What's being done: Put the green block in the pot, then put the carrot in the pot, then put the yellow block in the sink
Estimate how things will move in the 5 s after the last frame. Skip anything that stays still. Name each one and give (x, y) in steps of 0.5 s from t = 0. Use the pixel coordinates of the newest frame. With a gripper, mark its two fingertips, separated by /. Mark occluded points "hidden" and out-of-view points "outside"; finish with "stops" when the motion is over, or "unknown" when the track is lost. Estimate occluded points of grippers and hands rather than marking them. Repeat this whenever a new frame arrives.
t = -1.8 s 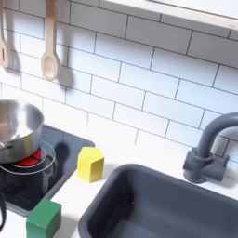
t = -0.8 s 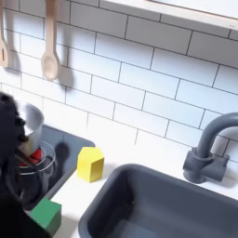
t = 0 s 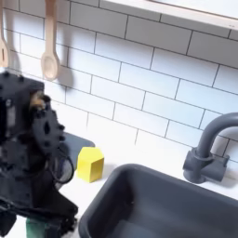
green block: (44, 221) (42, 222) (41, 223) (40, 225) (39, 225) (37, 224) (31, 231) (25, 236) hidden hidden hidden
gripper: (13, 229)/outside (13, 218)/(51, 228) (15, 223)/(52, 233) (21, 236)/outside (22, 219)/(55, 228) (20, 220)/(54, 229) (26, 234)/outside outside (2, 196)/(23, 199) outside outside

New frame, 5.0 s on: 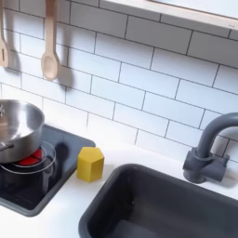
green block: hidden hidden hidden hidden (0, 121) (0, 131) (0, 136) (0, 139) stops
gripper: outside outside outside outside/(9, 113) outside/(11, 121) outside/(11, 132) outside/(8, 139) outside/(18, 147) outside/(22, 141) outside/(24, 118) outside

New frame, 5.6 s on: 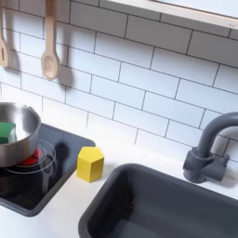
steel pot: (5, 134) (5, 134) (5, 134) (5, 134) (5, 134) (6, 135) (6, 134) (5, 134) (6, 131) (7, 127) (10, 125)

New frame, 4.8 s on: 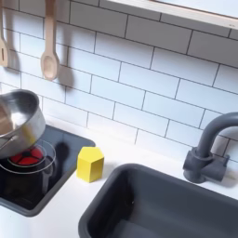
steel pot: (8, 125) (12, 125) (14, 125) stops
orange toy carrot: hidden hidden hidden hidden hidden hidden hidden hidden hidden (1, 110) (5, 115)
gripper: outside outside outside outside outside outside outside outside/(2, 106) outside/(7, 107) outside/(16, 115) (1, 119)/(21, 119)

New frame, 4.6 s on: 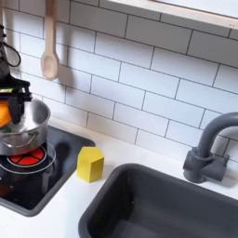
orange toy carrot: (1, 110) (6, 115) (11, 120) (16, 124) (17, 125) (17, 125) (17, 125) (17, 125) (17, 125) (17, 125) hidden
gripper: outside/(17, 115) (2, 119)/(22, 119) outside/(28, 116) outside/(19, 97) outside outside/(6, 130) outside/(30, 137) outside/(31, 137) outside/(32, 136) (13, 132)/(46, 134) (35, 140)/(65, 143)

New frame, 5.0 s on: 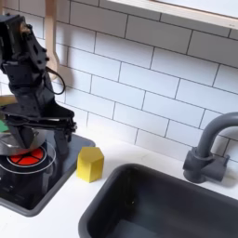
gripper: (35, 140)/(65, 143) (52, 144)/(82, 148) (63, 146)/(92, 151) (69, 140)/(98, 146) (71, 144)/(100, 149) (75, 149)/(104, 154) (76, 151)/(105, 156) (76, 151)/(104, 157) (76, 150)/(104, 156) (76, 153)/(104, 159) (77, 156)/(105, 162)

